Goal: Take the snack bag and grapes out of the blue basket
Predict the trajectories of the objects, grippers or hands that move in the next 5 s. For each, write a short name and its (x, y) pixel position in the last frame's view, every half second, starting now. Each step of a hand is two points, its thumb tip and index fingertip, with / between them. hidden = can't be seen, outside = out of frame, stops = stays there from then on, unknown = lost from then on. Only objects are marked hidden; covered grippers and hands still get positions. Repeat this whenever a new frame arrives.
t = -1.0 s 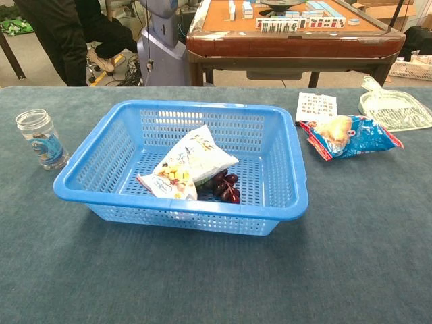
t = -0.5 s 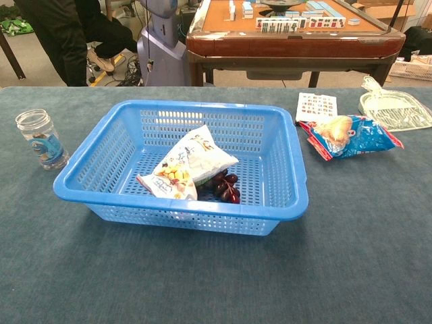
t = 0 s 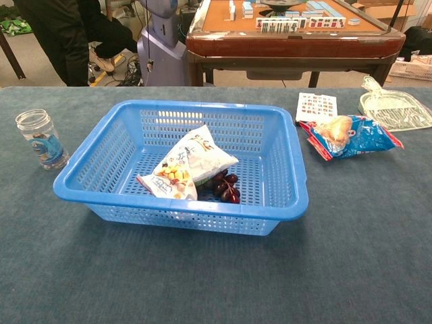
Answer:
white snack bag: (188, 164) (188, 164) (186, 164) (182, 160) (218, 115) (304, 82) (325, 102) (315, 123) stops
white five-fingered robot hand: outside (308, 138)/(244, 59) (223, 171)/(163, 115) (192, 191)/(155, 152) (215, 133)/(197, 94) (294, 97)/(279, 57) (317, 83)/(289, 27) (271, 117)/(224, 52) (225, 172)/(171, 116) (215, 196)/(165, 151) (209, 198)/(173, 172)

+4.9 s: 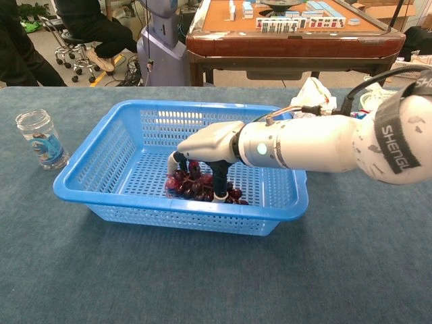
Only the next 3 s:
bunch of dark red grapes: (205, 186) (222, 176) (224, 155) (260, 81) (332, 51) (281, 106) (281, 106)
white five-fingered robot hand: (215, 205)/(171, 174) (185, 170)/(181, 165) (186, 136)/(185, 138) (231, 50)/(230, 62) (315, 20)/(305, 26) (340, 18)/(317, 0) outside

